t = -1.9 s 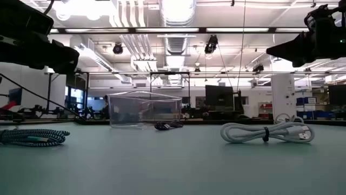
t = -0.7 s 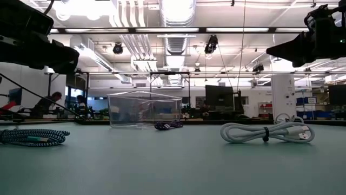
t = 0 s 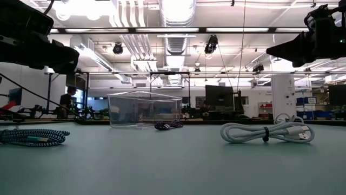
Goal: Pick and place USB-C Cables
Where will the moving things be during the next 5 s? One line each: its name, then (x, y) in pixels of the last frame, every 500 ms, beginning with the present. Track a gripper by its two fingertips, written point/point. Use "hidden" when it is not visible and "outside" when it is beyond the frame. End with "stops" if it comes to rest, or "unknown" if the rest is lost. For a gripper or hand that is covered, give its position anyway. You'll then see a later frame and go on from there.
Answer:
robot's left gripper: (75, 63)/(74, 63) (75, 63)/(74, 63) (75, 63)/(74, 63) (75, 63)/(74, 63) (75, 63)/(74, 63) (75, 63)/(74, 63) (80, 37)/(80, 37) (81, 18)/(80, 17) (80, 8)/(79, 8) (98, 23)/(97, 22) (122, 24)/(121, 24)
robot's right gripper: (267, 60)/(267, 60) (267, 60)/(267, 60) (267, 60)/(267, 60) (267, 60)/(267, 60) (267, 59)/(267, 59) (267, 41)/(267, 41) (266, 47)/(266, 47) (266, 46)/(266, 46) (267, 43)/(267, 43) (267, 44)/(267, 44) (266, 51)/(266, 51)

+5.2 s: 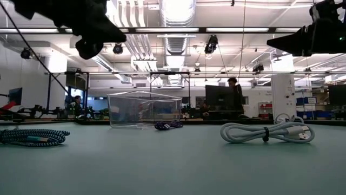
blue braided cable: (4, 137) (4, 137) (4, 137) (4, 137) (4, 137) (4, 137) (4, 137) (4, 137) (5, 137) (7, 137) (24, 105)
robot's left gripper: (124, 40)/(124, 39) (82, 46)/(82, 45) outside outside outside outside (12, 118)/outside (8, 138)/outside (6, 139)/outside outside (11, 130)/(10, 130)

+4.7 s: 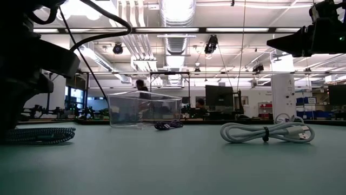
blue braided cable: (9, 136) (34, 85) (60, 33) (106, 17) (158, 11) (167, 18) (159, 37) (159, 42) (162, 50) (154, 70) (146, 86)
robot's left gripper: outside (20, 117)/(20, 117) (68, 41)/(68, 39) (130, 18)/(131, 16) (164, 17)/(165, 16) (172, 21)/(173, 20) (158, 42)/(159, 41) (161, 37)/(162, 37) (163, 53)/(163, 53) (153, 72)/(153, 71) (146, 88)/(146, 88)

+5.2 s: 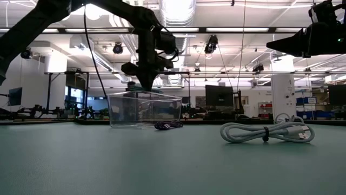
blue braided cable: (144, 91) (144, 101) (145, 107) (146, 109) (147, 111) (146, 116) (146, 121) stops
robot's left gripper: (145, 92)/(146, 92) (144, 102)/(144, 102) (144, 107)/(145, 107) (145, 108)/(146, 108) (146, 111)/(147, 111) (147, 110)/(149, 110) (149, 97)/(152, 96) (171, 52)/(173, 50) (173, 26)/(174, 23) (169, 33)/(170, 31) (167, 32)/(167, 29)

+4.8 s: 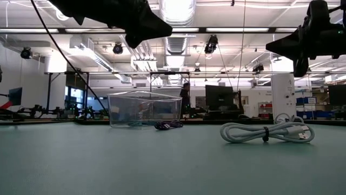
white coiled cable: (289, 121) (289, 121) (289, 121) (289, 121) (289, 121) (289, 121) (289, 121) (287, 122) (279, 116) (254, 98) (219, 62)
robot's left gripper: (169, 33)/(170, 30) (157, 28)/(158, 25) (150, 30)/(151, 27) (150, 30)/(150, 27) (150, 32)/(150, 30) (150, 32)/(150, 30) (150, 32)/(150, 29) (150, 32)/(150, 29) (150, 32)/(150, 29) (149, 33)/(149, 30) (151, 23)/(150, 19)
robot's right gripper: (266, 56)/(266, 56) (264, 52)/(264, 52) (252, 55)/(252, 55) (259, 81)/(259, 81) (284, 99)/(284, 99) (283, 109)/(291, 110) (272, 119)/(288, 119) (281, 133)/(292, 131) (280, 124)/(281, 124) (246, 102)/(247, 102) (213, 64)/(213, 64)

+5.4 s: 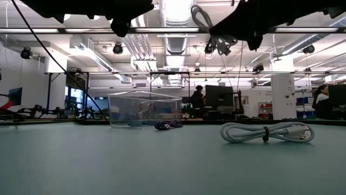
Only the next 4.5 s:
white coiled cable: (212, 31) (223, 19) (233, 5) (234, 4) (234, 3) (235, 2) (235, 4) (234, 5) (215, 14) (184, 35)
robot's left gripper: (152, 6)/(151, 1) outside outside outside outside outside outside outside (215, 3)/(215, 3) (188, 29)/(189, 29)
robot's right gripper: (208, 35)/(208, 35) (215, 21)/(215, 22) outside/(221, 0) (223, 3)/(222, 3) outside outside (223, 0)/(222, 1) (223, 1)/(221, 10) (234, 6)/(231, 19) (253, 25)/(247, 34)

